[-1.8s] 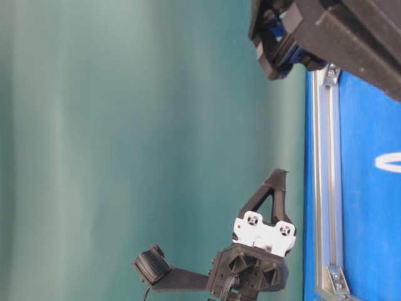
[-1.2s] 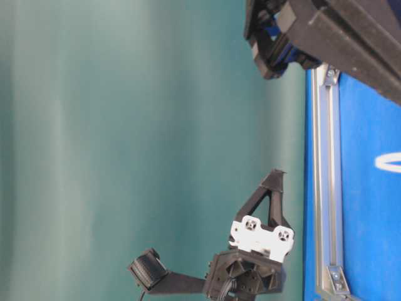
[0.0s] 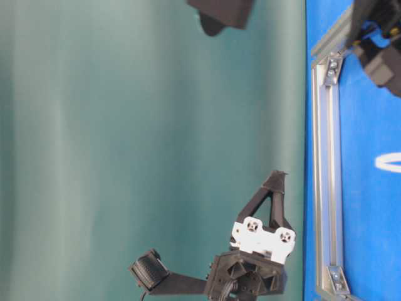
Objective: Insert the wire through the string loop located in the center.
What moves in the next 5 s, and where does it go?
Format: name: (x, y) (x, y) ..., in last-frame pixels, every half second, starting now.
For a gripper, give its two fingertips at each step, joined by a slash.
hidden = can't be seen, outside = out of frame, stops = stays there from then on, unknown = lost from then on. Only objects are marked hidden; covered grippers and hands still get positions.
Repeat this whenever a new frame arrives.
left gripper: (283, 172)/(279, 171) (284, 174)/(281, 173) (286, 177)/(282, 176) (287, 180)/(283, 178) stops

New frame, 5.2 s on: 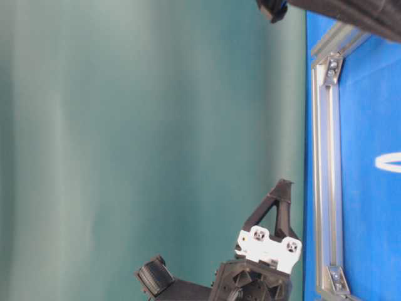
black USB cable: hidden (393, 103) (393, 103) (392, 105) (392, 105) (392, 105) (394, 129) (397, 154) (399, 177) (400, 200) (400, 200)
left gripper: (289, 181)/(285, 180) (289, 181)/(285, 180) (289, 181)/(285, 180) (289, 181)/(285, 180) (289, 181)/(285, 180) (289, 181)/(285, 180) (289, 181)/(285, 180) (289, 181)/(285, 180) (288, 181)/(285, 180) (288, 181)/(284, 179) (318, 195)/(312, 192)
right gripper: outside (387, 55)/(393, 46) (386, 55)/(392, 46) (384, 56)/(391, 47) (384, 56)/(391, 47) (384, 56)/(391, 47) (390, 81)/(395, 72) (395, 106)/(400, 98) (398, 128)/(400, 120) (400, 148)/(400, 141) (400, 149)/(400, 142)

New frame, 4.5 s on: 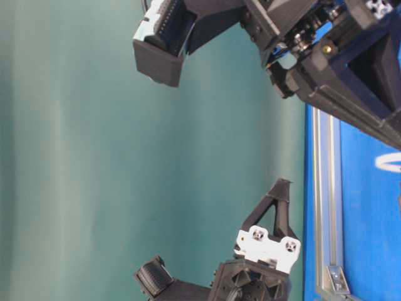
black USB cable: (400, 201) (400, 200) (399, 200) (399, 198) (399, 195) (399, 191) (399, 191) (399, 191) (399, 191) (399, 190) (397, 186)
left gripper: (288, 181)/(284, 179) (319, 195)/(313, 192) (350, 210)/(342, 205) (374, 218)/(364, 211) (388, 216)/(376, 204) (400, 214)/(387, 198) (400, 214)/(392, 199) (400, 214)/(393, 199) (400, 214)/(393, 199) (400, 212)/(394, 200) (400, 206)/(397, 204)

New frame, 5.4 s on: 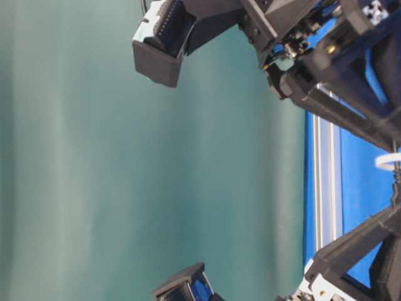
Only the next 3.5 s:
black USB cable: (397, 185) (397, 221) (398, 258) (399, 284) (400, 292) hidden hidden hidden
right gripper: (394, 150)/(400, 143) (391, 149)/(400, 137) (389, 148)/(400, 132) (388, 147)/(400, 128) (388, 147)/(400, 128) (374, 144)/(391, 125) (338, 139)/(365, 119) (302, 133)/(340, 113)

